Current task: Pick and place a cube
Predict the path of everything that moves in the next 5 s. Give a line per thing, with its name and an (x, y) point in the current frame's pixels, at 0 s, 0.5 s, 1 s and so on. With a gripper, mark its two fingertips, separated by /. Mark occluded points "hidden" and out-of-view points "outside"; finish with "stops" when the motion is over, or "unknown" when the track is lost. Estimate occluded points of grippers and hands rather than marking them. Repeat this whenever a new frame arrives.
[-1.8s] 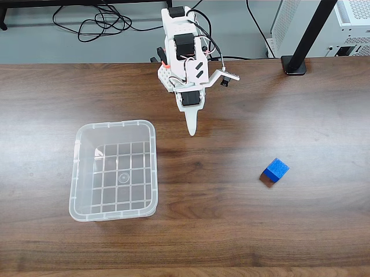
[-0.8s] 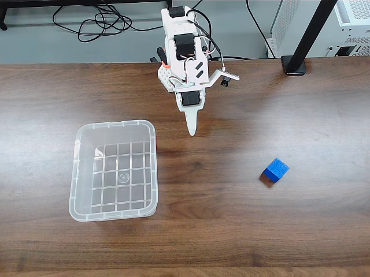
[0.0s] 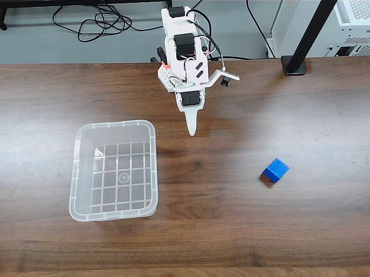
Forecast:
blue cube: (276, 170) (276, 170) (276, 170) (276, 170) (276, 170) (275, 170) (274, 169) (272, 167) (270, 166) (269, 165) (267, 165)
white robot gripper: (191, 133)/(193, 135) (204, 131)/(216, 133) (227, 144)/(245, 155) (247, 153)/(273, 170) (255, 161)/(284, 179) (258, 163)/(286, 179) (261, 160)/(289, 174) (249, 162)/(274, 177) (236, 162)/(260, 180) (245, 160)/(269, 176) (253, 160)/(274, 174)

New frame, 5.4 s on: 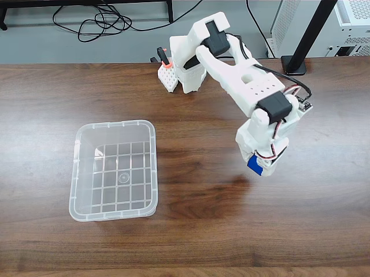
blue cube: (259, 163) (135, 156) (106, 177) stops
white robot gripper: (248, 163)/(267, 175) (134, 151)/(128, 168) (106, 170)/(99, 188) (112, 144)/(108, 160) (168, 130)/(171, 138) (182, 141)/(186, 144) (193, 138)/(194, 140) (191, 134)/(193, 136) (188, 135)/(189, 137) stops

